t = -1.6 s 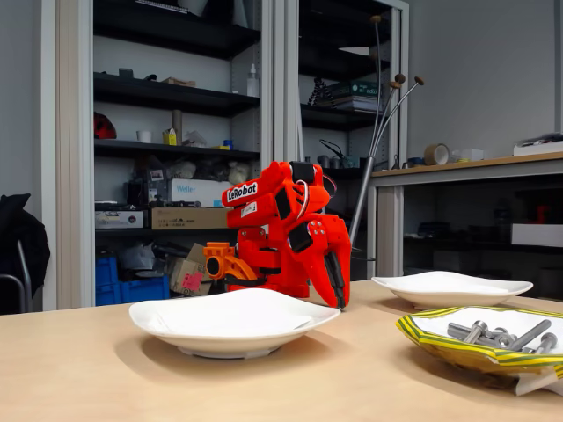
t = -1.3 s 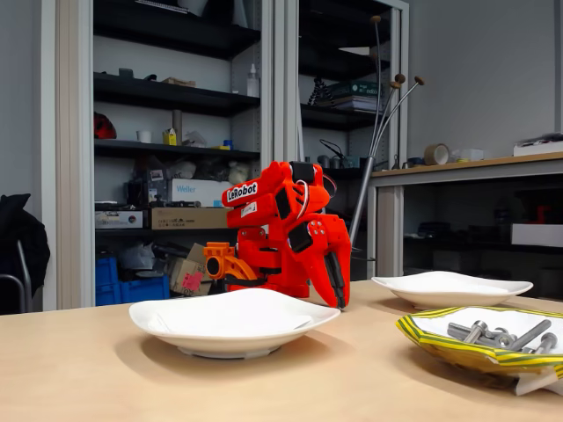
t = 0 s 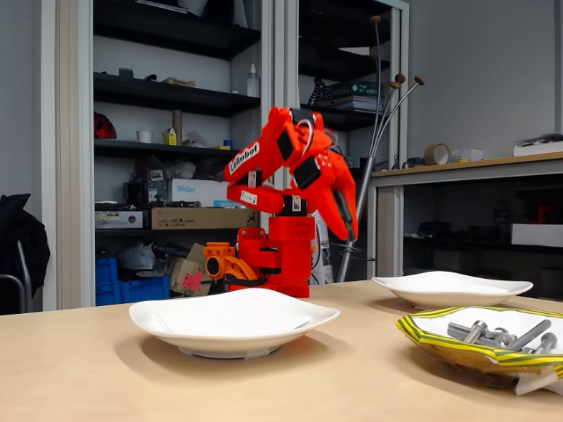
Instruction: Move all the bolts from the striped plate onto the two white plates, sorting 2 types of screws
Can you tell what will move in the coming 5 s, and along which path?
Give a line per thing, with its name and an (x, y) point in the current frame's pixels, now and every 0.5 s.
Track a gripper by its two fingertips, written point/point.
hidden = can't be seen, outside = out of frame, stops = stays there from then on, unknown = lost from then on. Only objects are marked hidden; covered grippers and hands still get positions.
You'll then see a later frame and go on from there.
long silver bolt: (524, 339) (524, 339) (524, 339) (524, 339) (524, 339) (506, 342) (521, 331) (478, 295) (362, 268) (275, 267) (260, 300)
long silver bolt: (541, 349) (541, 349) (541, 349) (541, 349) (541, 349) (533, 350) stops
short silver bolt: (501, 340) (501, 340) (501, 340) (501, 340) (501, 340) (484, 337) stops
long silver bolt: (477, 337) (477, 337) (477, 337) (477, 337) (477, 337) (467, 335) stops
gripper: (355, 242)/(355, 242) (431, 227)/(431, 227) (522, 253)/(535, 243) (504, 325)/(528, 320) (532, 332)/(552, 327) (529, 345)/(533, 345) (543, 320)/(543, 320) (508, 276)/(508, 276) (393, 236)/(393, 236) (260, 258)/(260, 258) (283, 277)/(279, 275)

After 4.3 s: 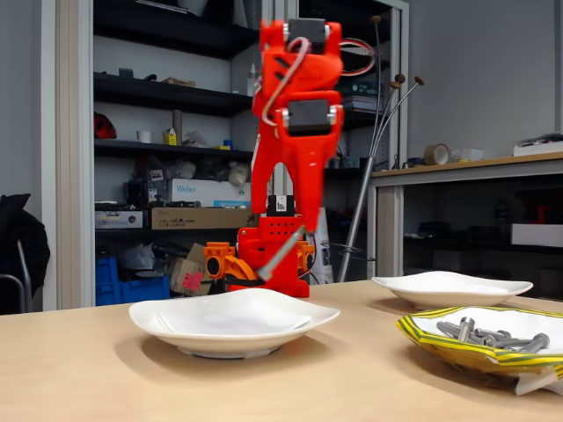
long silver bolt: (281, 254) (266, 287) (250, 320) (247, 326) stops
long silver bolt: (464, 334) (464, 334) (464, 334) (464, 334) (464, 334) (468, 337) (501, 341) (480, 322) (367, 281) (274, 285) (226, 318)
short silver bolt: (508, 348) (508, 348) (508, 348) (508, 348) (508, 348) (508, 348) hidden (489, 343) stops
short silver bolt: (486, 340) (486, 340) (486, 340) (486, 340) (486, 340) (486, 340) hidden (454, 335) stops
gripper: (307, 239)/(307, 239) (255, 275)/(248, 273) (374, 282)/(382, 279) (469, 307)/(489, 300) (475, 307)/(500, 298) (482, 340)/(507, 334) (494, 362)/(501, 361) (458, 340)/(458, 340) (357, 253)/(357, 253) (233, 294)/(233, 294) (241, 301)/(242, 302)

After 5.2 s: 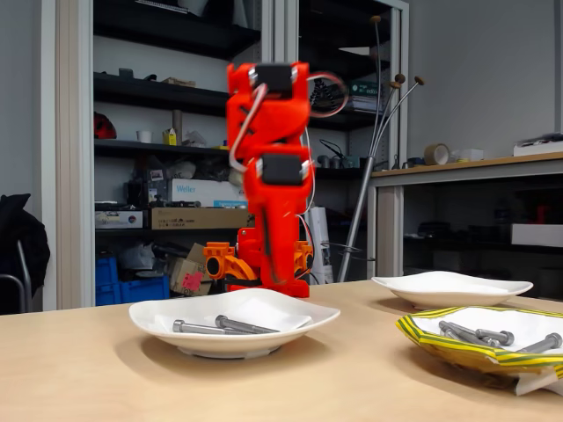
long silver bolt: (535, 348) (535, 348) (535, 348) (536, 349) (524, 349) (499, 338) (486, 318) (496, 333) (506, 345) (514, 349) (515, 346)
gripper: (287, 283)/(291, 281) (485, 267)/(502, 258) (527, 318)/(542, 314) (546, 350)/(561, 349) (556, 346)/(557, 346) (523, 322)/(524, 322) (513, 301)/(514, 301) (507, 296)/(508, 295) (530, 348)/(532, 348) (541, 361)/(553, 360) (531, 349)/(532, 349)

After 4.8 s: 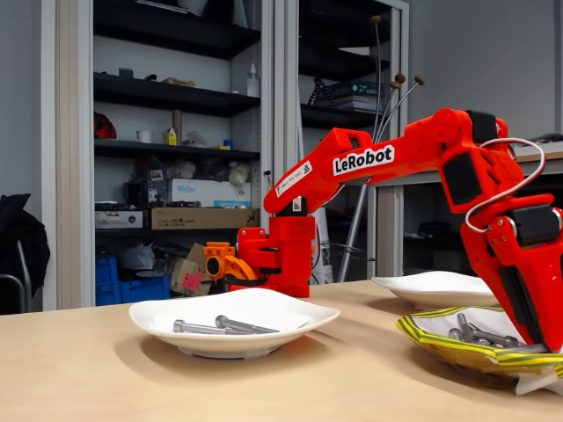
long silver bolt: (212, 330) (212, 330) (212, 330) (212, 330) (212, 330) (212, 330) (212, 330) (212, 330) (216, 328) (221, 327) (224, 325)
long silver bolt: (519, 351) (508, 340) (501, 332) (508, 339) (508, 339) (504, 335) (484, 312) (464, 289) (387, 303) (309, 317) (247, 328)
short silver bolt: (482, 343) (482, 343) (482, 343) (482, 343) (482, 343) (484, 343) (493, 345) (501, 346) (504, 347) (506, 348) (508, 348)
long silver bolt: (466, 332) (468, 333) (469, 333) (471, 334) (471, 334) (471, 334) (473, 335) (474, 335) (476, 336) stops
gripper: (540, 357)/(541, 357) (514, 303)/(515, 302) (438, 244)/(438, 244) (482, 294)/(494, 292) (510, 317)/(525, 315) (515, 342)/(525, 342) (517, 346)/(518, 346) (489, 299)/(490, 299) (323, 271)/(323, 270) (245, 314)/(245, 316) (402, 280)/(411, 278)

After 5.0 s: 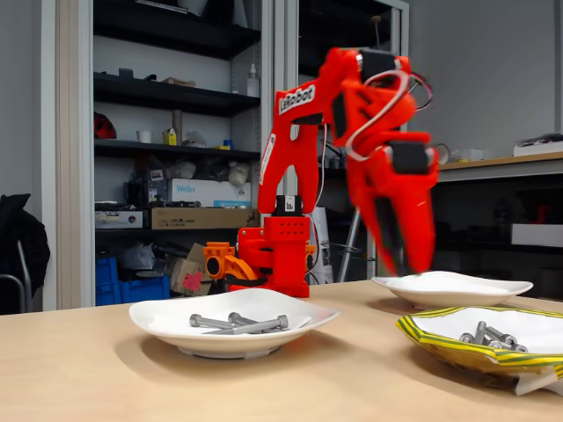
short silver bolt: (508, 348) (508, 348) (510, 348) (499, 348) (500, 348) (510, 348) (509, 349) (508, 348) (507, 297) (485, 263) (457, 288)
gripper: (402, 280)/(411, 278) (484, 324)/(498, 323) (514, 352)/(527, 351) (496, 350)/(506, 349) (503, 328)/(500, 329) (560, 335)/(549, 338) (536, 359)/(525, 362) (521, 356)/(514, 358) (528, 322)/(528, 322) (503, 250)/(503, 250) (464, 263)/(457, 267)

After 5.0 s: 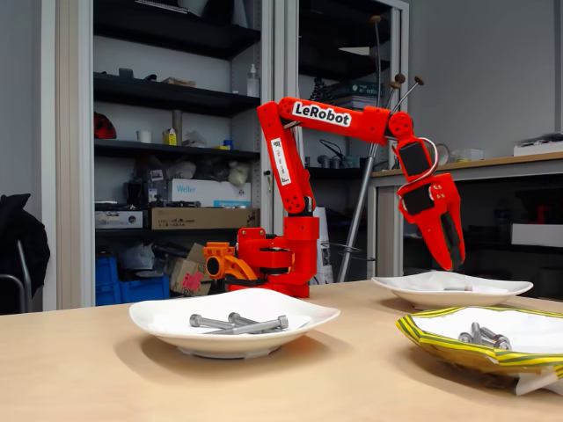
short silver bolt: (470, 341) (470, 341) (470, 341) (479, 343) (486, 344) (490, 344) (490, 336) (487, 299) (485, 262) (471, 249) (450, 279)
long silver bolt: (478, 337) (478, 337) (478, 337) (469, 336) (466, 336) (467, 336) (468, 336) (474, 337) (480, 339) stops
short silver bolt: (495, 337) (495, 337) (495, 337) hidden hidden hidden hidden hidden hidden (515, 340) (515, 340)
gripper: (464, 263)/(457, 267) (537, 265)/(528, 267) (541, 312)/(530, 315) (514, 343)/(502, 346) (520, 346)/(518, 346) (512, 350)/(510, 351) (503, 362)/(499, 364) (484, 358)/(483, 359) (502, 290)/(502, 290) (484, 247)/(483, 247) (469, 271)/(461, 276)

